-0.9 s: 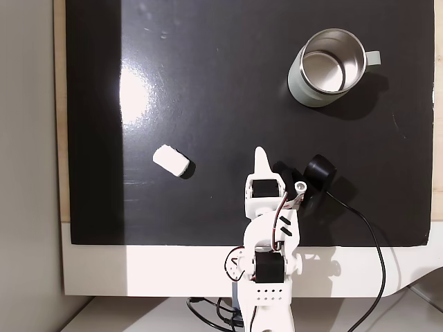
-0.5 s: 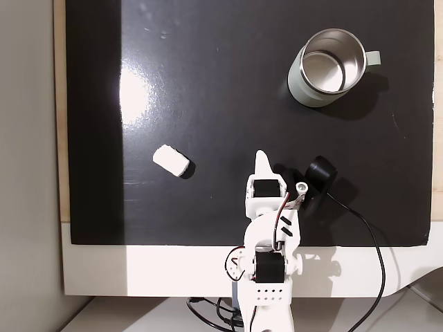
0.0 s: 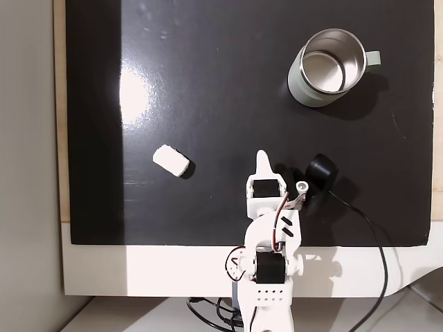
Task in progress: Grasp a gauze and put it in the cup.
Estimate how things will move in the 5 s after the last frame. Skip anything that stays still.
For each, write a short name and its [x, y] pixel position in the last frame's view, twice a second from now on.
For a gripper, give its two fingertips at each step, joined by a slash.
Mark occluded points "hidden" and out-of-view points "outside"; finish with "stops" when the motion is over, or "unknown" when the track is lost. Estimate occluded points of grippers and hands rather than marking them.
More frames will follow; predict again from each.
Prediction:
white gauze roll: [171, 160] [171, 160] [171, 160] hidden hidden hidden hidden hidden hidden hidden [330, 79]
gripper: [264, 152]/[264, 152] [248, 138]/[247, 138] [224, 141]/[196, 136] [197, 151]/[162, 158] [186, 152]/[155, 162] [187, 153]/[180, 155] [178, 131]/[172, 132] [266, 56]/[259, 52] [363, 49]/[360, 42] [362, 55]/[356, 40] [362, 55]/[349, 17]

